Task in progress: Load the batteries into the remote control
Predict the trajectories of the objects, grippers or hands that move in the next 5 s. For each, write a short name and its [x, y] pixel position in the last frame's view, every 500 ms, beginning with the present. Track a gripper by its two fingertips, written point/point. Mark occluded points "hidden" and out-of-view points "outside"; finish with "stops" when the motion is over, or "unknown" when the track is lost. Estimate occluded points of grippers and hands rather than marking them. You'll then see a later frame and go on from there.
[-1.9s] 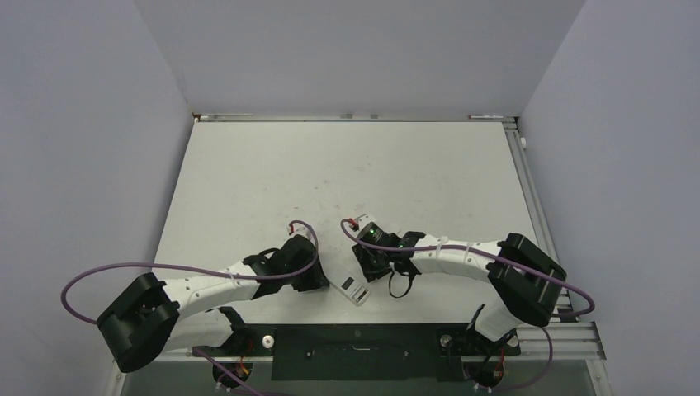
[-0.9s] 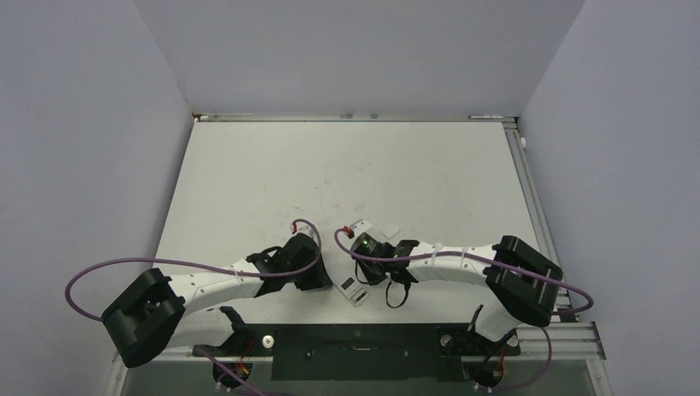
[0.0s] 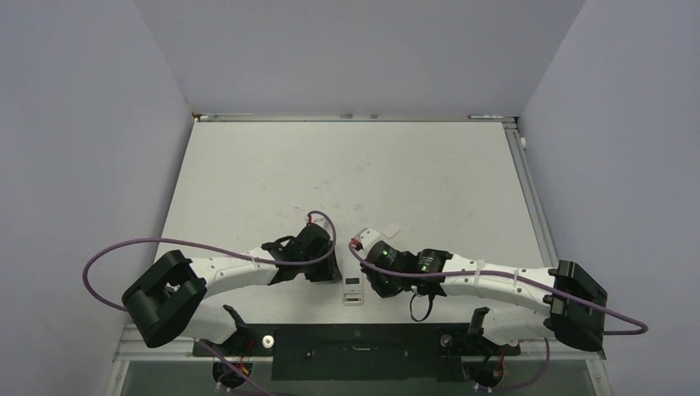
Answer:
robot's left gripper: [333, 277]/[340, 276] [315, 280]/[324, 279] [308, 280]/[317, 279] [306, 281]/[316, 279] [306, 283]/[316, 280] [306, 284]/[316, 282] [313, 288]/[323, 286] [329, 295]/[334, 294] [336, 295]/[339, 295] stops
robot's right gripper: [374, 287]/[377, 284] [365, 290]/[367, 286] [361, 294]/[362, 289] [363, 299]/[363, 295] [360, 300]/[361, 294] [356, 299]/[359, 288] [359, 279]/[366, 271] [366, 288]/[375, 284] [359, 292]/[367, 290] stops

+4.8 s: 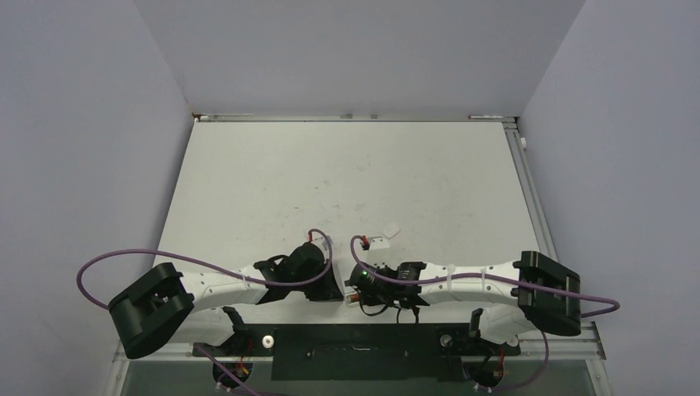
robot's left gripper: [340, 297]/[342, 297] [340, 297]/[342, 297] [341, 296]/[344, 296] [343, 297]/[345, 297] [345, 298]/[347, 298] [345, 298]/[347, 298] [338, 295]/[342, 295] [319, 288]/[335, 287] [305, 278]/[330, 277] [300, 277]/[327, 275] [299, 277]/[327, 275]
robot's right gripper: [362, 295]/[368, 294] [360, 294]/[364, 293] [360, 294]/[363, 293] [359, 294]/[363, 293] [354, 297]/[357, 296] [361, 290]/[365, 289] [371, 249]/[391, 244] [379, 231]/[406, 221] [384, 237]/[410, 225] stops

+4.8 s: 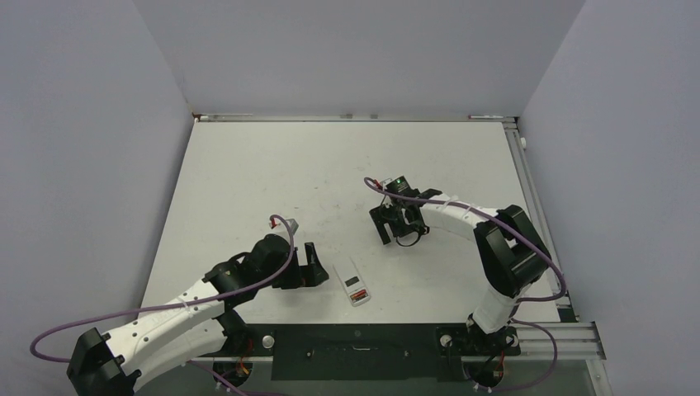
robot's right gripper: [384, 241]/[407, 230] [382, 235]/[402, 225] [384, 235]/[400, 226] [382, 237]/[398, 228] [383, 238]/[398, 229] [384, 238]/[397, 231] [387, 243]/[400, 236] [375, 253]/[389, 244] [366, 283]/[381, 275] [358, 300]/[373, 291] [358, 304]/[373, 295]

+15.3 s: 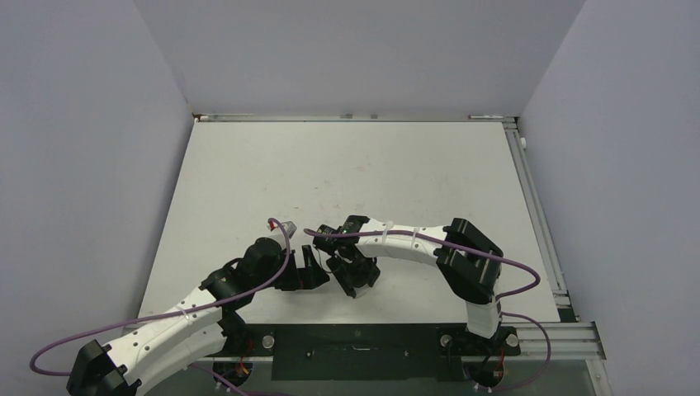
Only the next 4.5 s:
robot's left gripper: [303, 278]/[328, 277] [304, 277]/[329, 276] [304, 277]/[329, 276] [304, 277]/[329, 276] [304, 277]/[329, 277] [305, 277]/[329, 277] [304, 278]/[329, 277] [304, 279]/[329, 278] [304, 273]/[331, 271] [305, 265]/[331, 262]
robot's right gripper: [355, 295]/[369, 286] [355, 296]/[369, 287] [354, 295]/[369, 286] [354, 295]/[369, 286] [354, 293]/[369, 285] [351, 288]/[366, 280] [348, 287]/[366, 278] [343, 280]/[364, 269] [357, 274]/[377, 265] [352, 294]/[373, 281]

